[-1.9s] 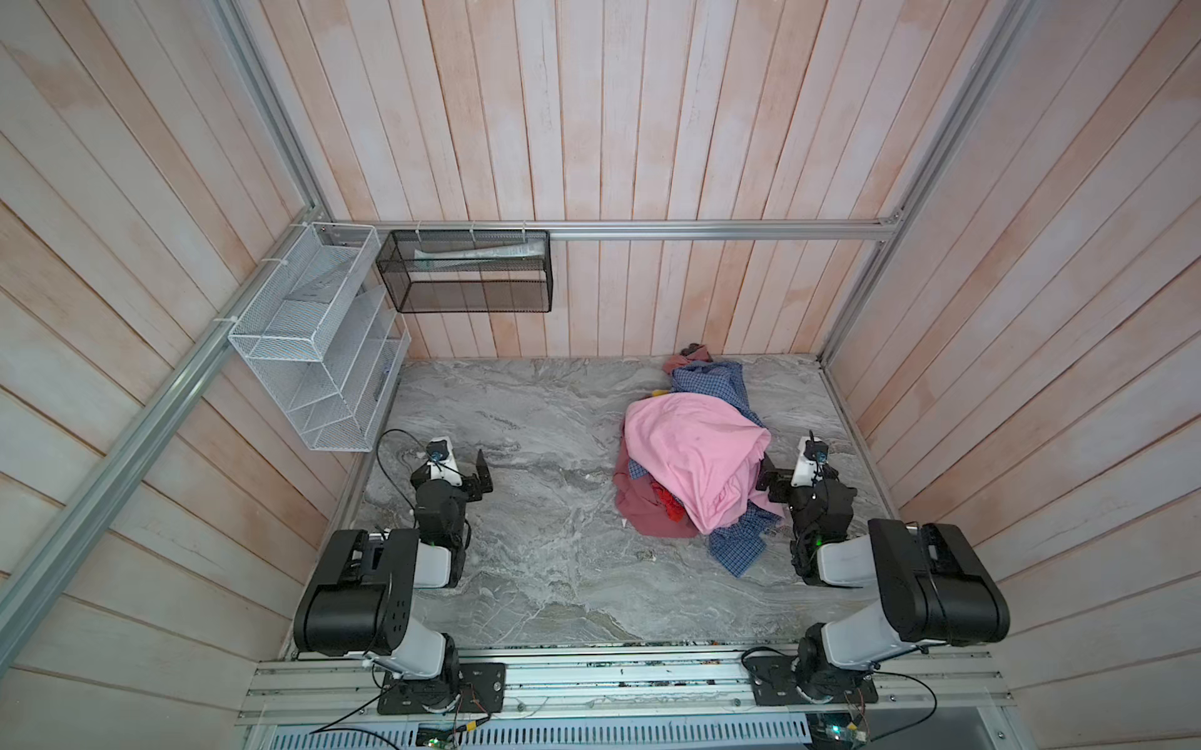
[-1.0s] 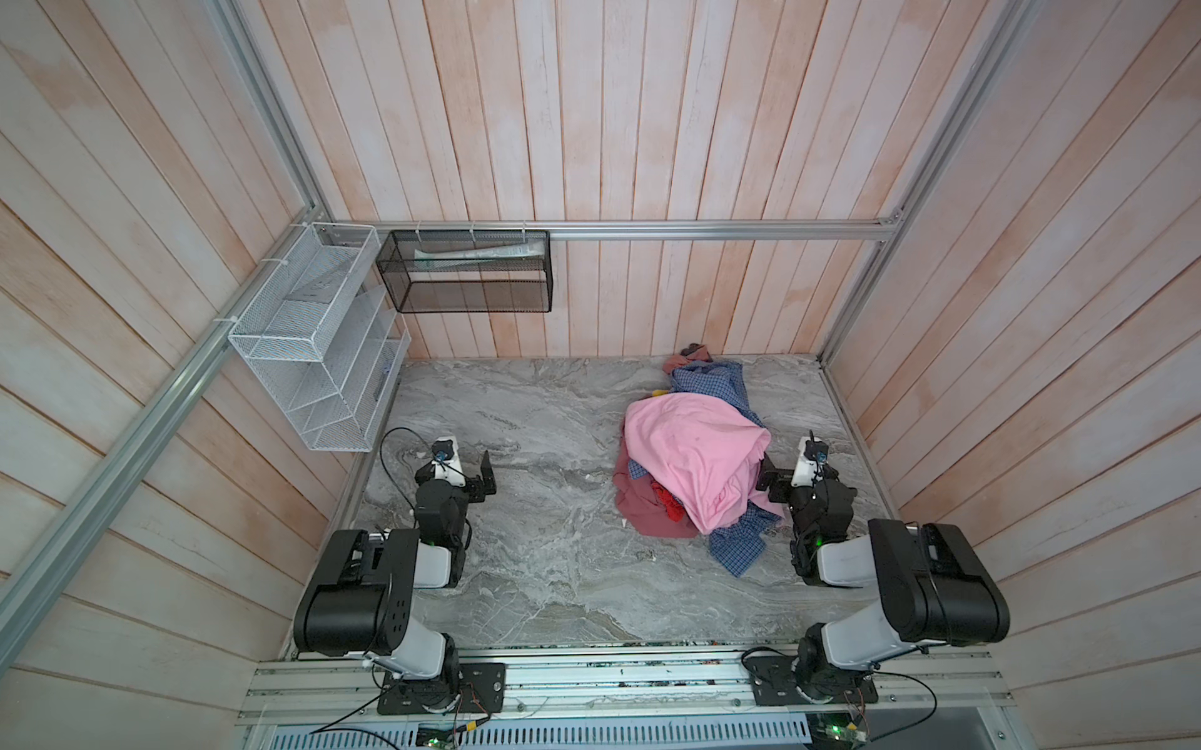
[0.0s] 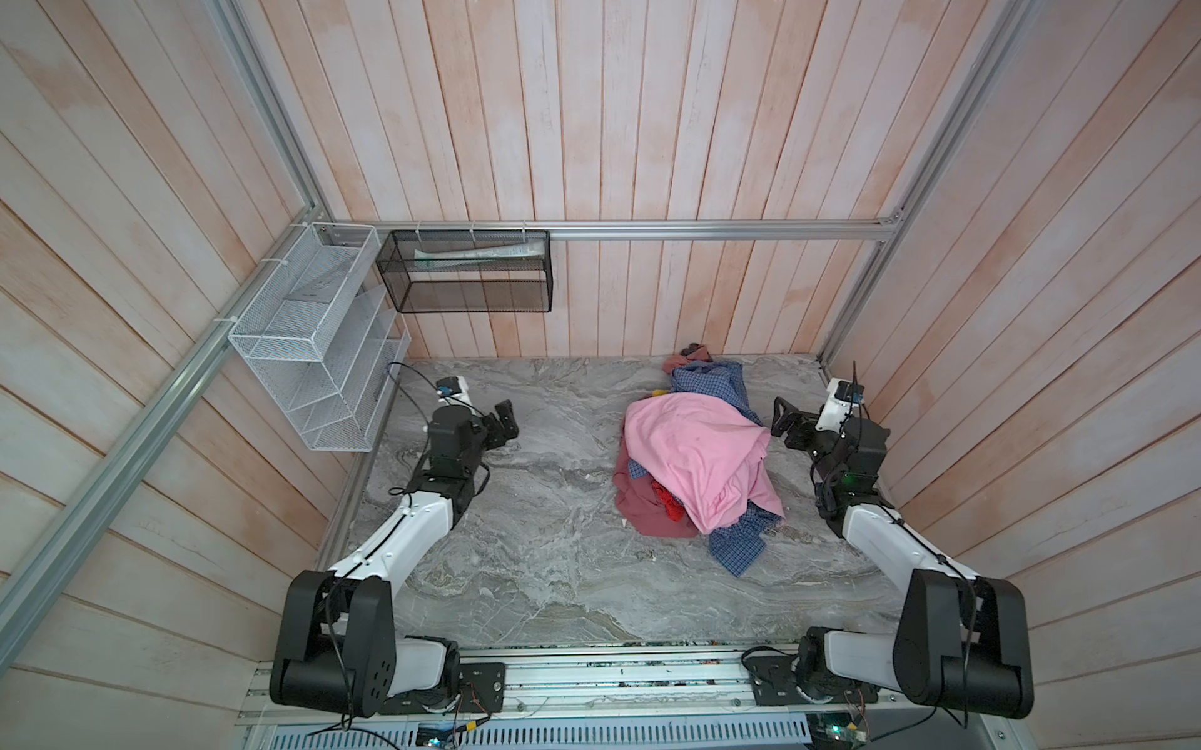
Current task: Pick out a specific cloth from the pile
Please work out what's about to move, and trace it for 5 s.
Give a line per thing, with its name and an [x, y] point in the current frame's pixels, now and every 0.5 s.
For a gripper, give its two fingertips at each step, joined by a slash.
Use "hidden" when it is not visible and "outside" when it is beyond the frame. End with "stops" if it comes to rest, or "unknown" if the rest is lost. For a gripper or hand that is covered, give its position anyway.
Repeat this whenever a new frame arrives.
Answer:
red cloth: [670, 491] [670, 491] [670, 491] [670, 491] [670, 491] [672, 492] [672, 492] [673, 484] [673, 471] [659, 455] [631, 429]
pink cloth: [700, 456] [700, 456] [700, 456] [702, 456] [702, 456] [706, 451] [710, 443] [720, 441] stops
left gripper: [469, 403]/[509, 399] [607, 463]/[624, 476] [659, 493]/[670, 512] [664, 486]/[674, 501] [655, 478]/[662, 491] [668, 482]/[675, 489] [678, 473]/[684, 477] [688, 439]/[694, 443] [678, 410]/[684, 413] [658, 381]/[664, 384] [623, 349]/[632, 352]
right gripper: [777, 397]/[816, 403] [760, 418]/[774, 444] [758, 429]/[766, 461] [756, 433]/[764, 465] [753, 435]/[762, 467] [740, 442]/[755, 477] [733, 452]/[748, 487] [740, 461]/[750, 491] stops

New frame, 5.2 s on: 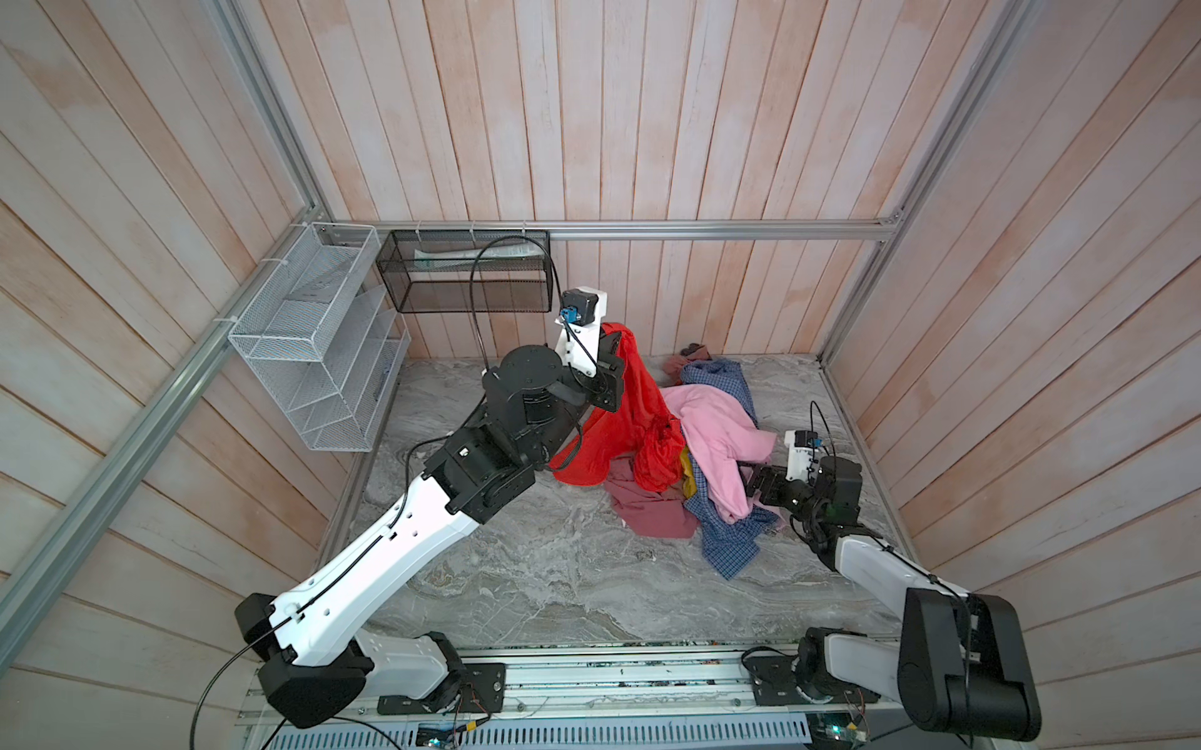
red cloth: [621, 418] [638, 409] [623, 388] [614, 387] [558, 389] [536, 451] [534, 469] stops
left gripper: [610, 336]/[619, 337] [606, 307]/[616, 309] [600, 266]/[612, 268] [590, 245]/[601, 246] [557, 213]/[568, 214] [540, 327]/[549, 329] [536, 408]/[549, 412] [550, 474]/[574, 480] [563, 505]/[585, 514] [573, 479]/[596, 483] [576, 503]/[596, 505]

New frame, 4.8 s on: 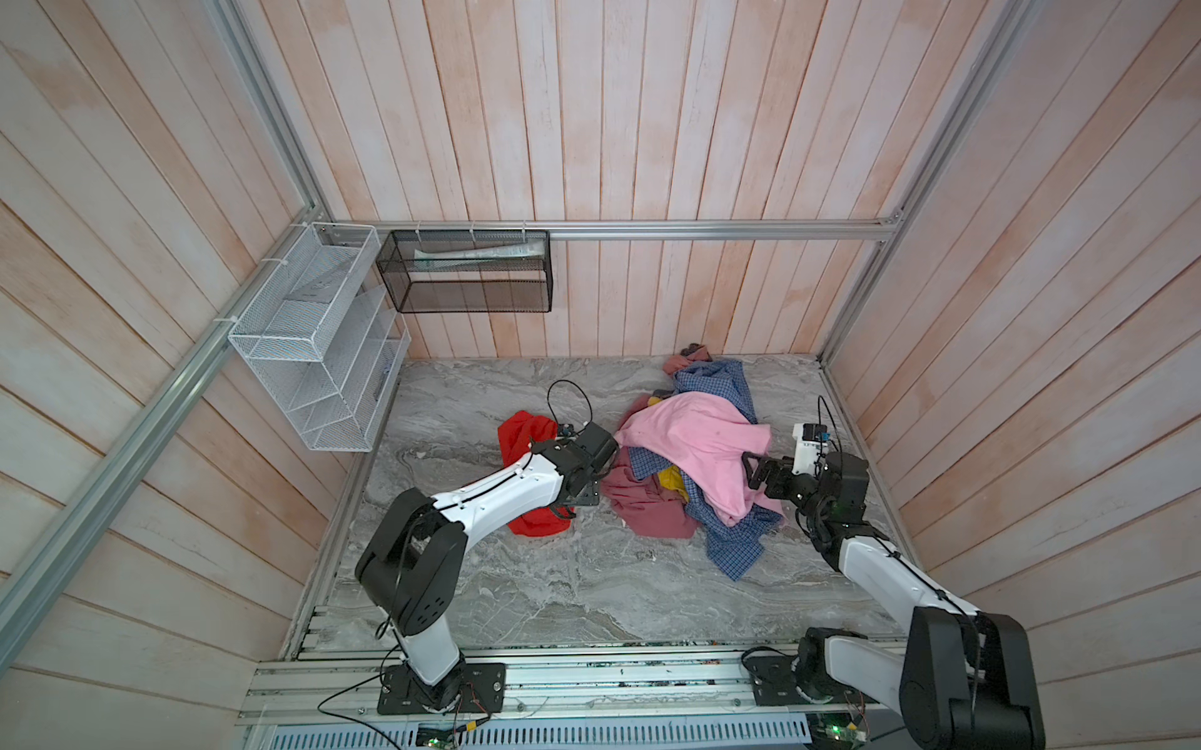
red cloth: [535, 472] [535, 472] [531, 467] [527, 449] [514, 402] [499, 422] [507, 475] [510, 482] stops
left gripper: [578, 499]/[599, 502] [572, 510]/[593, 510] [560, 493]/[572, 495] [548, 433]/[557, 434] [521, 373]/[530, 375] [508, 393]/[517, 395] [518, 457]/[531, 458] [519, 496]/[536, 494] [526, 521]/[548, 510] [535, 504]/[558, 491] [517, 497]/[543, 487]
right gripper: [741, 452]/[751, 486] [745, 452]/[753, 486] [746, 450]/[754, 486] [753, 445]/[759, 479] [758, 440]/[763, 475] [760, 437]/[764, 474] stops

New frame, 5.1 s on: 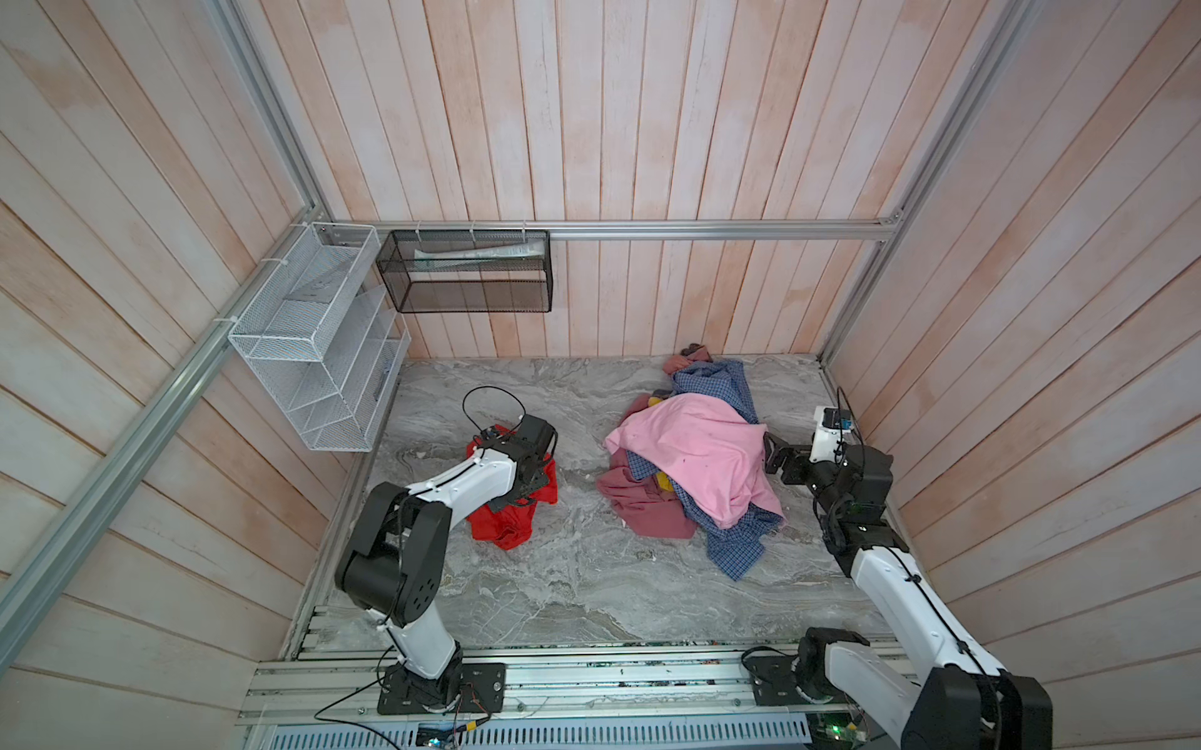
red cloth: [510, 487] [513, 451] [502, 423] [497, 431] stops
left gripper: [514, 497]/[540, 487] [506, 471]/[536, 461] [490, 442]/[520, 430] [491, 448]/[523, 435] [486, 451]/[518, 434] [482, 456]/[514, 437] [467, 446]/[499, 452] [435, 463]/[477, 469] [421, 460]/[475, 452] stops
right gripper: [766, 433]/[768, 469] [771, 431]/[772, 466] [779, 425]/[777, 461] [780, 424]/[776, 461] [786, 430]/[782, 467] [788, 463]/[781, 497] [777, 450]/[813, 459] stops

